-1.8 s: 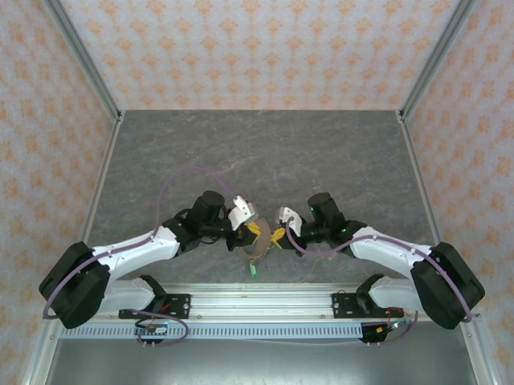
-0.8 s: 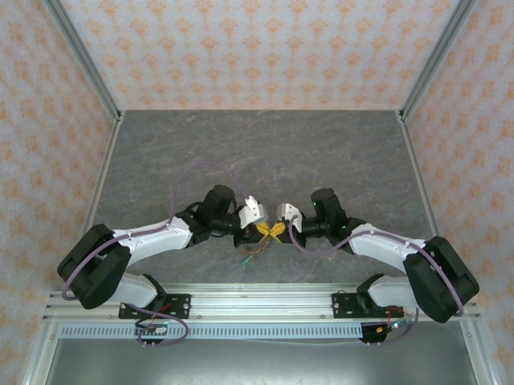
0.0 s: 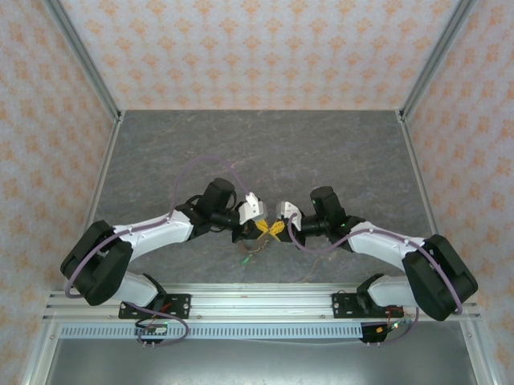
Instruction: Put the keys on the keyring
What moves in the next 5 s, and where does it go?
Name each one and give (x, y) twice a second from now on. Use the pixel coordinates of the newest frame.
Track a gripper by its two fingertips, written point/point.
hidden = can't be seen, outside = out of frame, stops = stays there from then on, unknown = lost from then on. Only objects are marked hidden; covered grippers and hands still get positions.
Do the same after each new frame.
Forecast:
robot's right gripper: (271, 232)/(271, 232) (271, 232)/(271, 232) (271, 232)/(271, 232) (276, 224)/(278, 218) (322, 193)/(329, 195) (320, 215)/(327, 218) (320, 215)/(323, 216) stops

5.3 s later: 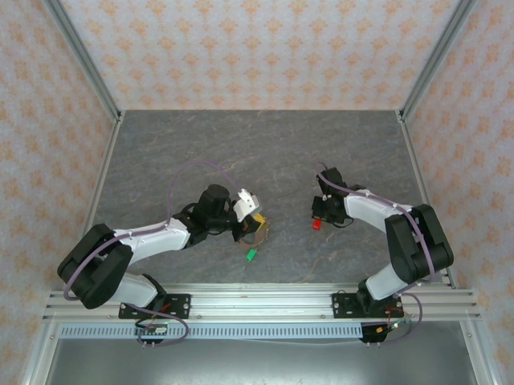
key with red tag: (317, 222) (316, 223) (316, 223) (315, 222) (302, 221) (278, 228) (271, 226) stops
robot's right gripper: (319, 214)/(322, 215) (320, 216)/(323, 216) (320, 213)/(323, 214) (321, 216)/(322, 216) (300, 210)/(300, 210) (279, 223)/(279, 223) (272, 221)/(272, 221) (267, 219)/(267, 219) (270, 217)/(270, 217) (273, 219)/(274, 217) (275, 220)/(276, 217)

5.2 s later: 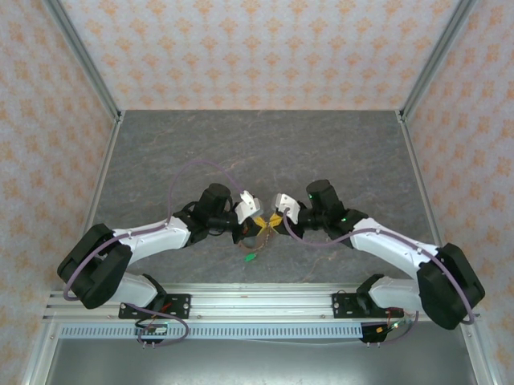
large metal keyring with small rings: (254, 235) (255, 236) (257, 237) (259, 237) (260, 237) (260, 237) (261, 237) (268, 237) stops
key with green tag: (251, 257) (254, 256) (258, 256) (259, 257) (261, 257) (263, 256) (264, 257) (280, 255) (275, 257) stops

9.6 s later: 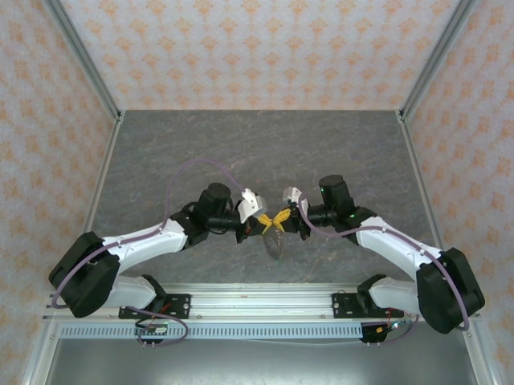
key with green tag: (280, 256) (276, 259) (265, 259) (268, 257) (274, 257) (280, 259) (280, 260) (279, 258) (279, 257) (280, 255) (282, 254)

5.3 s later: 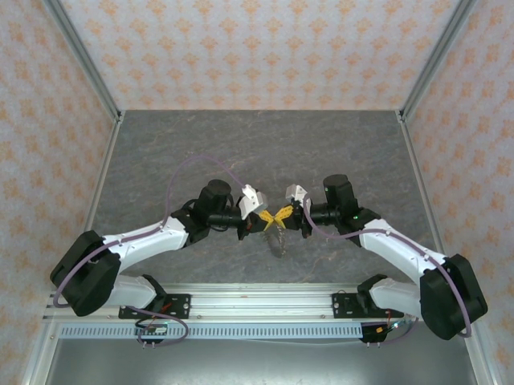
large metal keyring with small rings: (275, 237) (275, 238) (273, 240) (273, 240) (273, 239) (274, 239) (274, 238) (273, 235) (265, 230) (252, 224) (244, 220)
key with green tag: (283, 253) (284, 254) (279, 258) (279, 257) (280, 256) (281, 255) (280, 255) (276, 253) (268, 246) (260, 234) (255, 227)
robot's left gripper: (273, 220)/(273, 221) (272, 217)/(273, 223) (271, 221)/(271, 225) (270, 220)/(271, 224) (271, 221)/(271, 223) (272, 223)/(272, 223) (274, 223)/(274, 223) (277, 218)/(277, 218) (264, 214)/(264, 214) (254, 210)/(254, 210) (232, 207)/(232, 207)
robot's right gripper: (276, 218)/(276, 218) (276, 220)/(276, 220) (275, 221)/(275, 221) (276, 221)/(276, 221) (275, 221)/(275, 221) (275, 220)/(275, 220) (278, 223)/(279, 219) (279, 218)/(280, 216) (290, 206)/(294, 199) (297, 205)/(302, 201) (305, 204)/(310, 201)

